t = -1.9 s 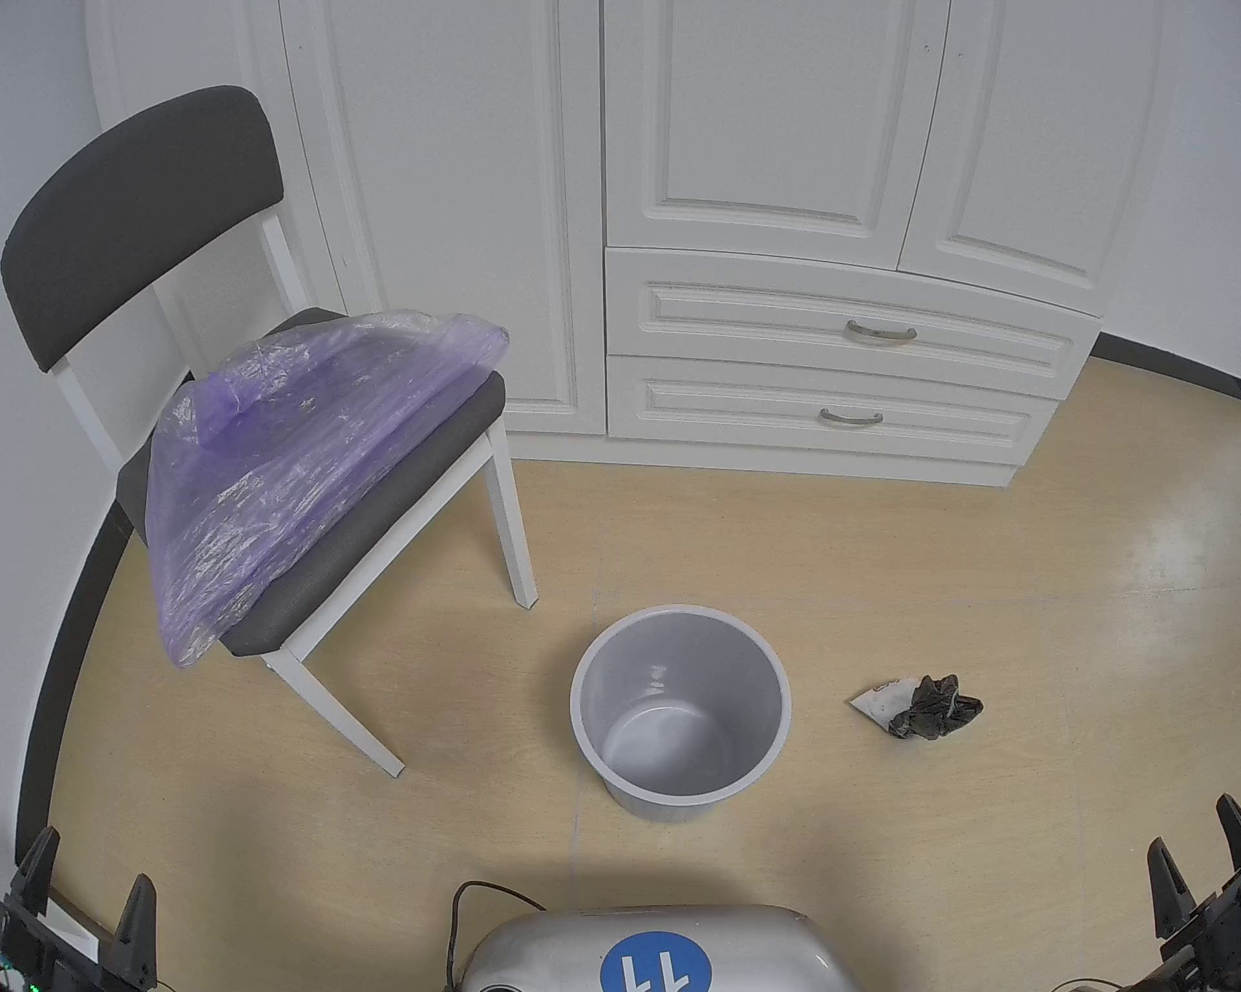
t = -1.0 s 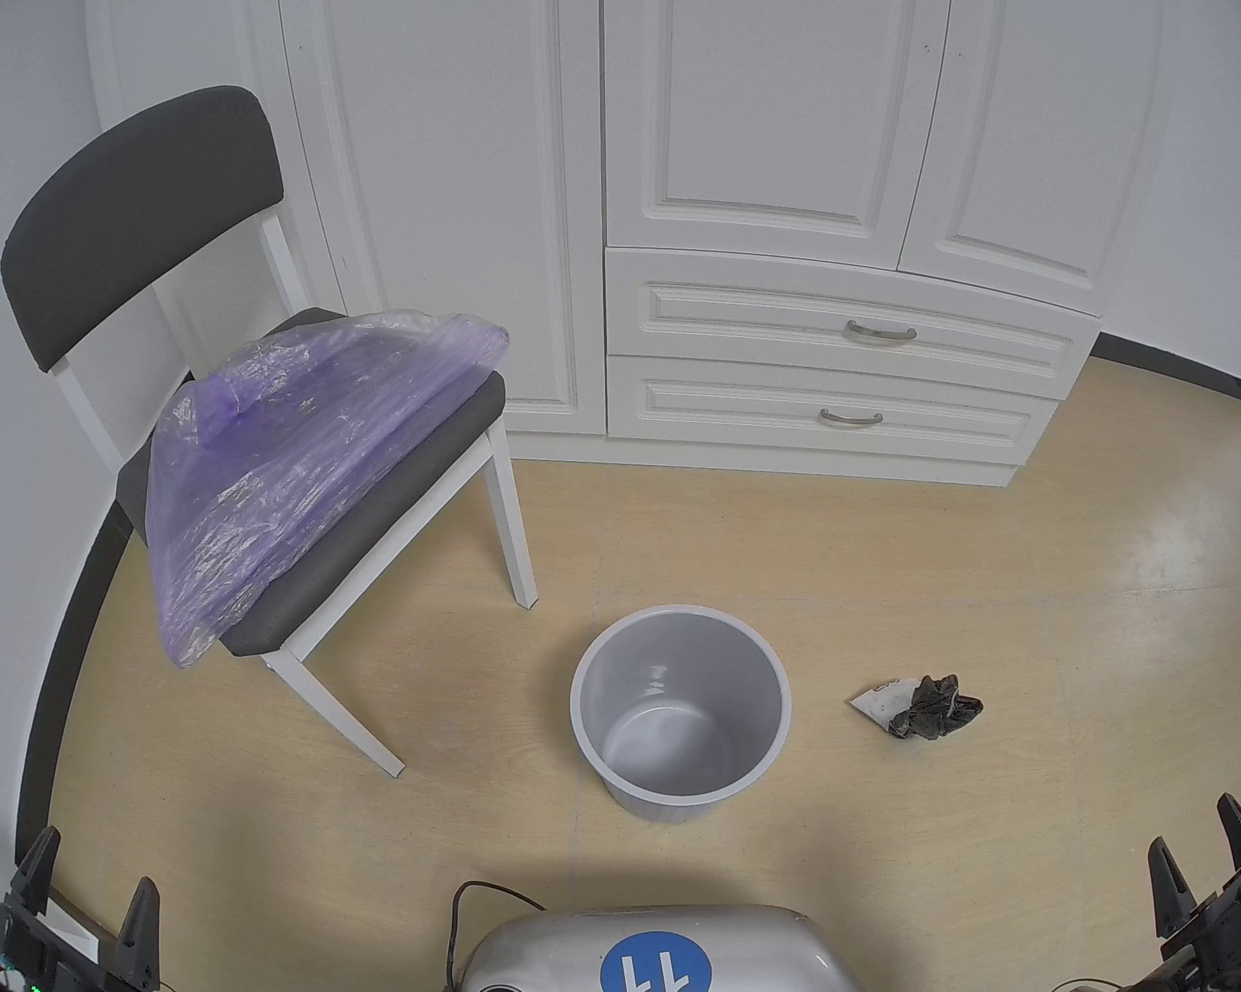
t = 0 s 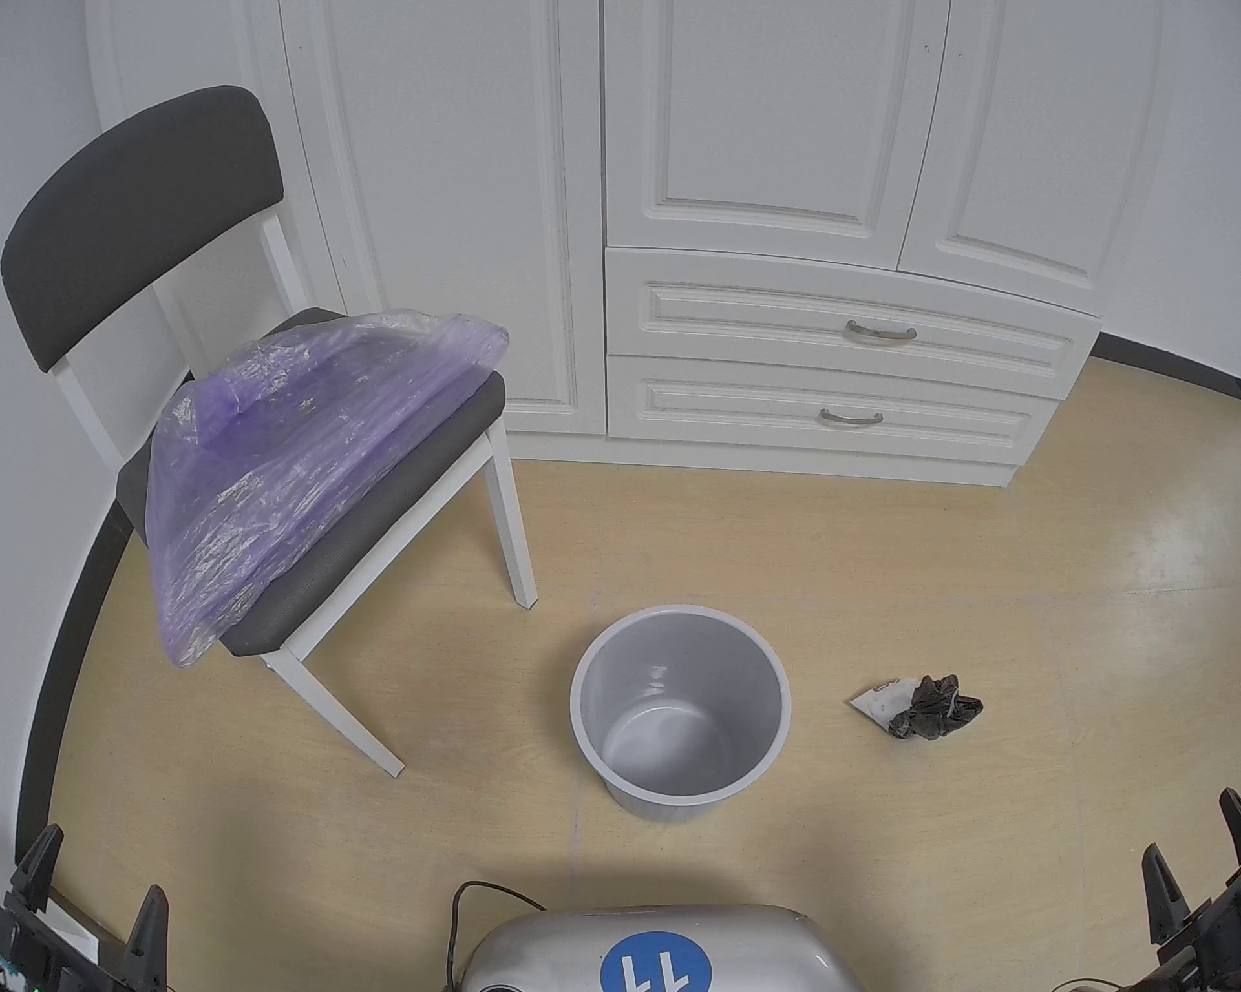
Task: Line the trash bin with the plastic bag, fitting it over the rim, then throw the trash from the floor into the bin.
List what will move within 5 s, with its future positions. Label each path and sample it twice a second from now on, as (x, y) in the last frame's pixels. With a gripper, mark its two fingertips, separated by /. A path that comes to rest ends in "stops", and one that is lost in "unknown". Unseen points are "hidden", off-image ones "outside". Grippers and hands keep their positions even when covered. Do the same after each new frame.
robot's left gripper: (59, 829)/(155, 886) (46, 818)/(134, 868) outside/(55, 763) (31, 636)/(127, 669) (75, 598)/(172, 651) (105, 594)/(200, 644) (136, 569)/(226, 620) (142, 555)/(230, 605) (151, 530)/(236, 582) (142, 520)/(218, 586) (130, 455)/(208, 514)
robot's right gripper: (1152, 848)/(1222, 795) (1230, 781)/outside outside (1174, 489)/(1229, 490) (1119, 481)/(1177, 488) (1118, 486)/(1176, 494) (1118, 487)/(1176, 495) (1126, 483)/(1183, 493) stops

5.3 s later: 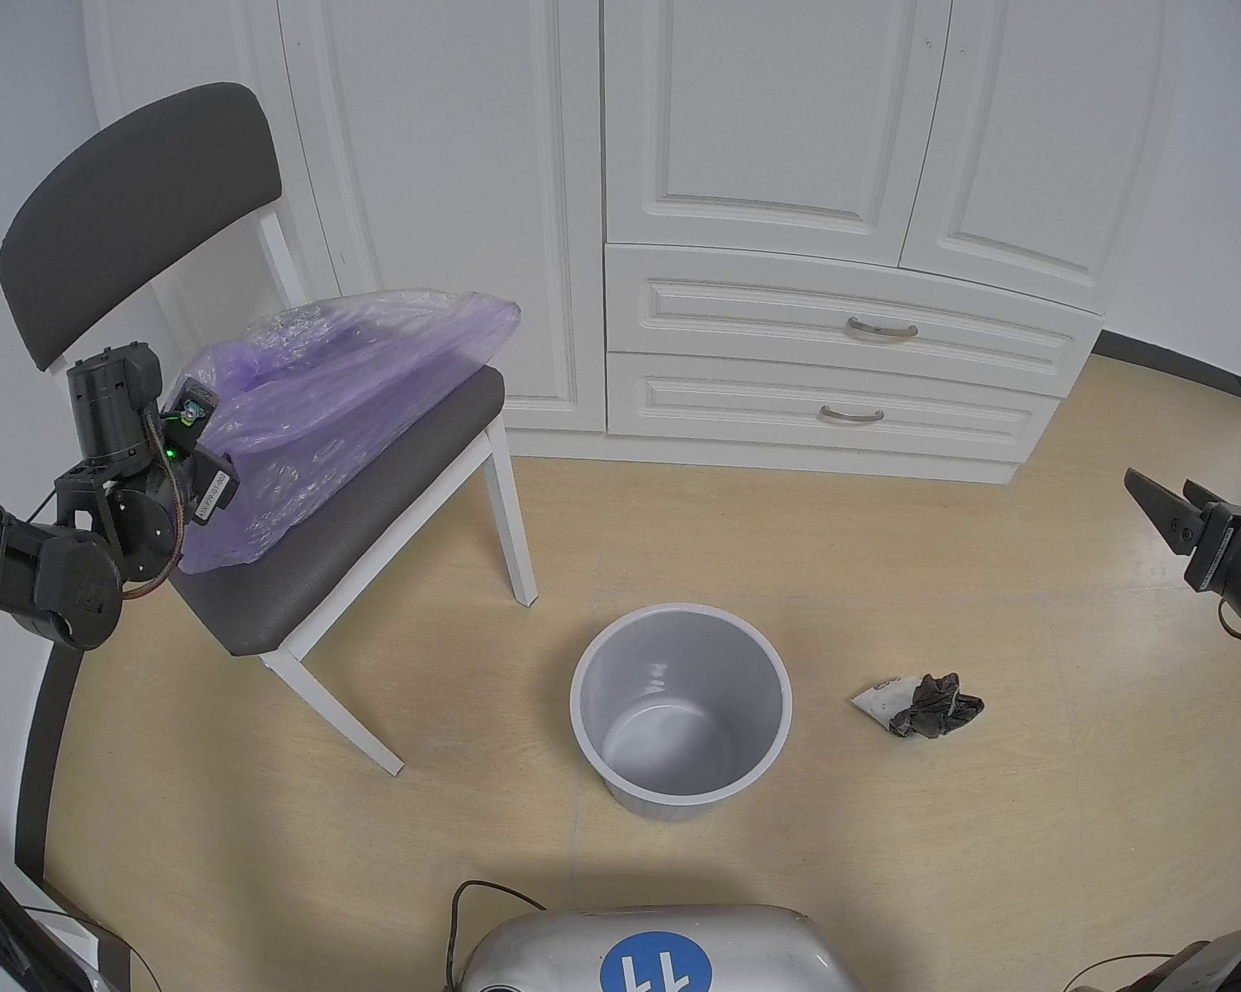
purple plastic bag: (322, 407) (321, 407) (321, 407) (321, 407) (324, 407) (328, 407) (342, 412) (373, 425) (403, 438) (435, 446) (466, 454)
robot's left gripper: (138, 401)/(219, 456) (147, 418)/(226, 473) (135, 426)/(212, 482) (120, 412)/(198, 467) (160, 438)/(164, 441) (180, 439)/(185, 441) (213, 446)/(219, 448) (268, 464)/(274, 466) (341, 404)/(348, 404) (374, 361)/(382, 361) (387, 343)/(395, 342)
robot's right gripper: (1132, 477)/(1187, 488) (1133, 477)/(1189, 488) (1131, 480)/(1186, 491) (1130, 480)/(1185, 491) (1130, 481)/(1186, 492) (1140, 479)/(1196, 493) (1171, 457)/(1226, 479) (1158, 465)/(1213, 476) (1039, 523)/(1104, 497) (898, 547)/(987, 542) (848, 571)/(937, 577)

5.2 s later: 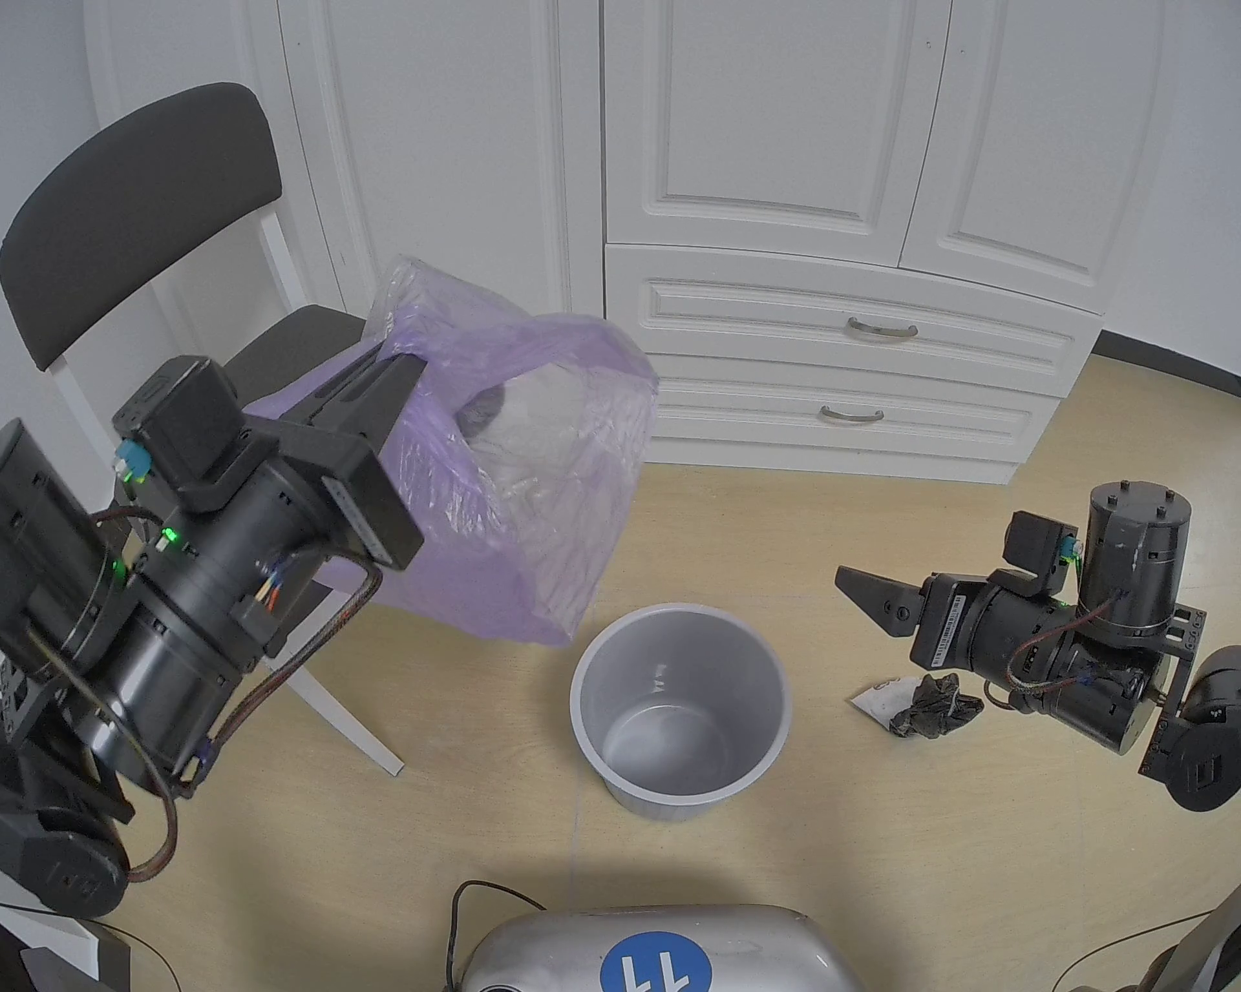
purple plastic bag: (479, 457) (529, 558) (524, 603) (516, 589) (516, 535) (510, 494) (501, 494) (492, 494) (487, 479) (488, 449) (488, 437)
robot's left gripper: (408, 342)/(416, 343) (403, 342)/(411, 343) (396, 276)/(405, 275) (396, 257)/(405, 256) (383, 240)/(392, 238) (379, 237)/(388, 235) (372, 223)/(381, 221) (357, 194)/(365, 191) (350, 156)/(359, 152) (351, 146)/(359, 141) (351, 142)/(359, 137)
robot's right gripper: (844, 574)/(934, 580) (819, 606)/(909, 608) (777, 751)/(871, 717) (750, 795)/(843, 756) (689, 824)/(784, 788) (633, 844)/(723, 811) (627, 795)/(714, 788) (622, 715)/(706, 730) (629, 638)/(708, 672) (621, 655)/(702, 687) (622, 658)/(703, 689)

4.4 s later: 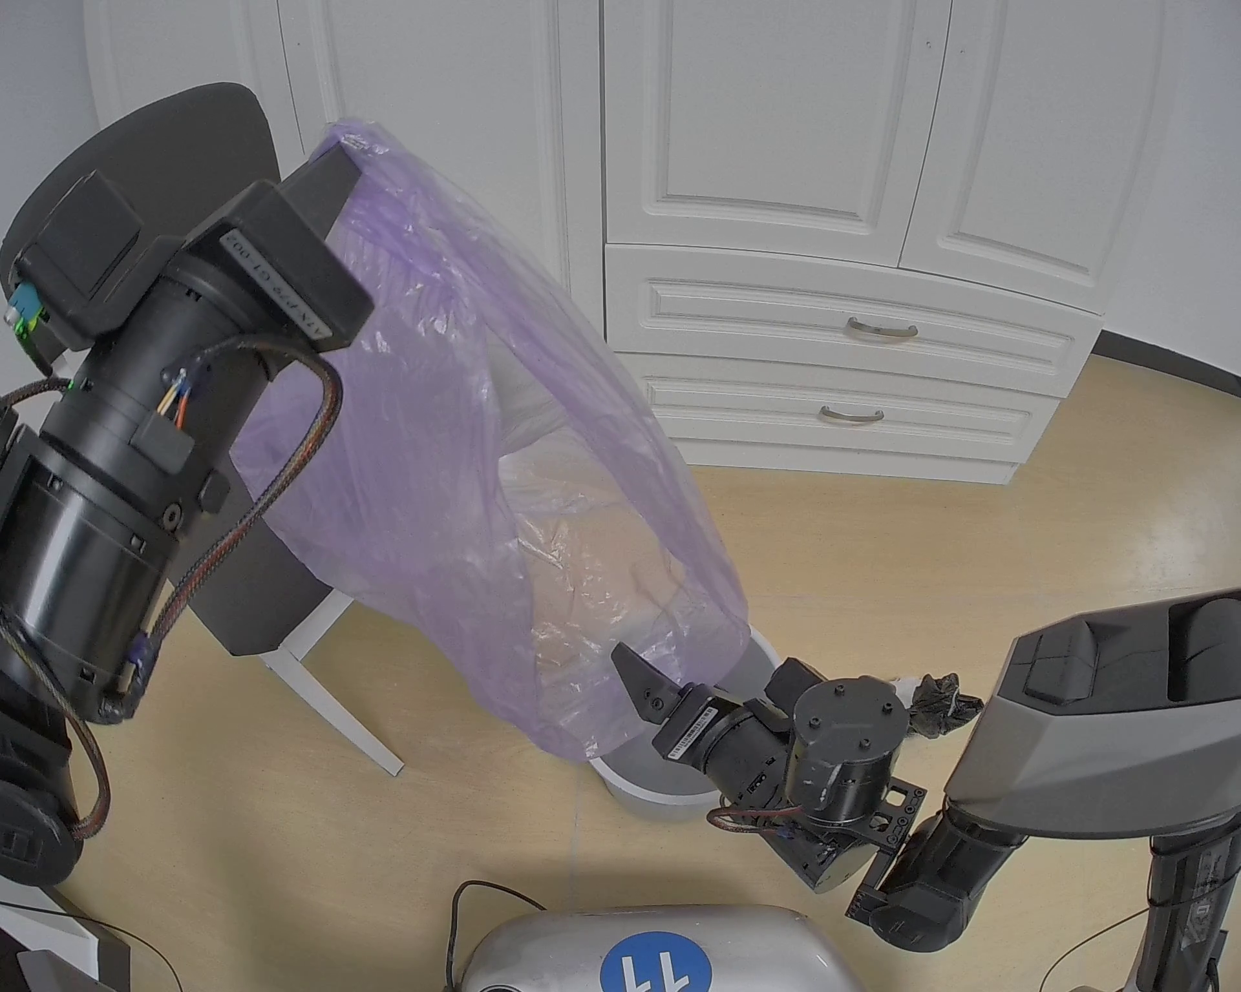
purple plastic bag: (489, 451) (487, 438) (495, 435) (496, 441) (496, 449) (498, 451) (560, 486) (622, 520) (682, 508) (733, 546) (749, 606)
robot's left gripper: (350, 146)/(359, 141) (351, 142)/(359, 137) (357, 140)/(366, 135) (358, 138)/(366, 133) (359, 138)/(367, 133) (361, 141)/(369, 136) (373, 182)/(381, 178) (425, 290)/(434, 288) (448, 373)/(456, 373) (457, 426)/(465, 428) (471, 476)/(480, 479)
robot's right gripper: (623, 650)/(703, 683) (620, 663)/(700, 693) (627, 636)/(707, 672) (638, 616)/(716, 655) (634, 625)/(713, 662) (671, 653)/(677, 656) (719, 607)/(723, 609) (792, 557)/(797, 558) (847, 477)/(852, 478) (943, 501)/(949, 500) (1010, 595)/(1016, 592)

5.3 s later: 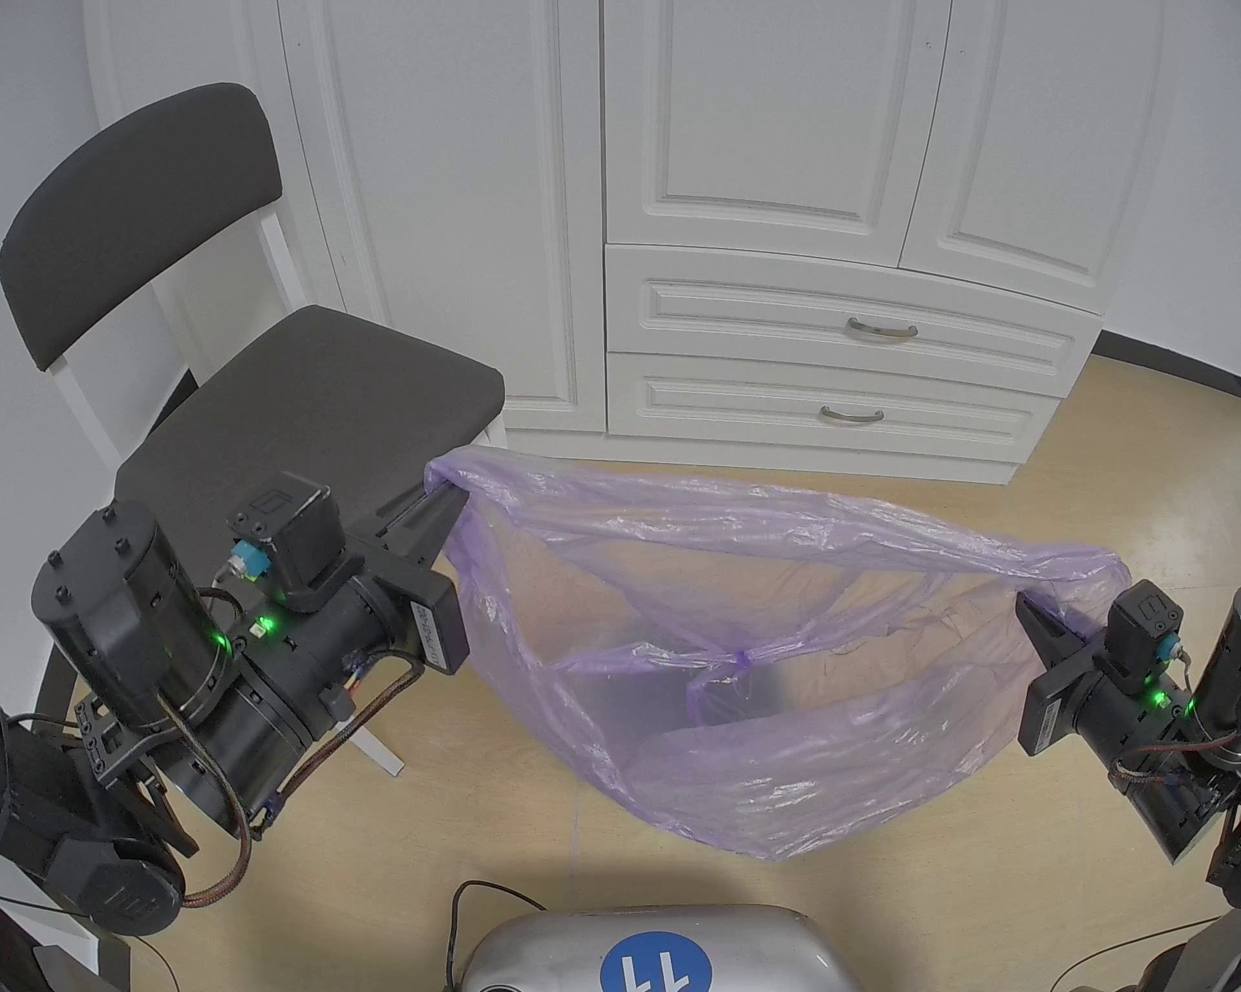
purple plastic bag: (754, 643) (758, 558) (747, 500) (737, 500) (727, 527) (731, 529) (760, 565) (773, 621) (751, 660) (730, 676) (720, 691)
robot's left gripper: (450, 475)/(458, 478) (420, 407)/(428, 409) (376, 363)/(383, 363) (368, 362)/(376, 362) (359, 361)/(367, 361) (387, 373)/(395, 374) (487, 385)/(496, 386) (598, 473)/(606, 475) (608, 509)/(616, 511) (618, 523)/(625, 524) (625, 545)/(632, 547)
robot's right gripper: (1024, 599)/(1030, 595) (1060, 570)/(1066, 568) (1067, 549)/(1073, 547) (1068, 562)/(1074, 560) (1072, 580)/(1077, 578) (1062, 590)/(1067, 588) (1023, 582)/(1029, 580) (960, 601)/(965, 598) (918, 630)/(924, 627) (870, 685)/(875, 683) (869, 688)/(874, 685)

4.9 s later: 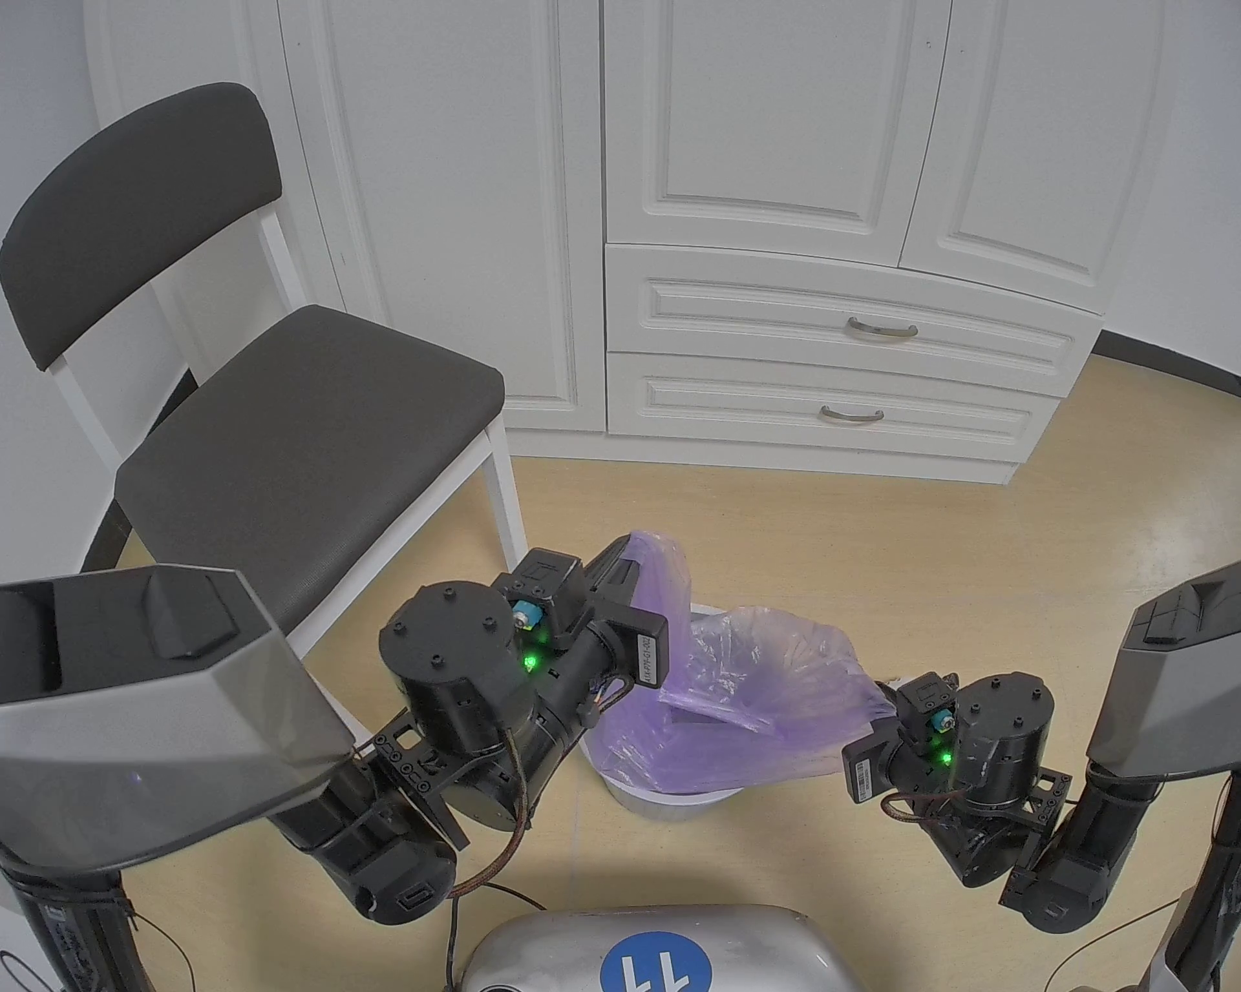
purple plastic bag: (721, 690) (716, 694) (696, 703) (682, 712) (681, 716) (685, 711) (702, 709) (706, 709) (706, 707) (708, 709) (708, 725)
robot's left gripper: (626, 542)/(633, 544) (626, 561)/(632, 562) (633, 614)/(639, 614) (630, 641)/(636, 641) (620, 644)/(625, 645) (564, 620)/(570, 621) (515, 628)/(520, 629) (498, 638)/(503, 639) (491, 645)/(496, 646) (487, 645)/(492, 646) (478, 709)/(482, 711)
robot's right gripper: (868, 690)/(874, 687) (852, 698)/(857, 696) (771, 686)/(775, 686) (713, 691)/(716, 692) (715, 704)/(718, 705) (787, 670)/(791, 670) (885, 699)/(889, 698) (902, 717)/(905, 716) (917, 717)/(920, 716) (922, 723)/(925, 722) (941, 766)/(944, 764)

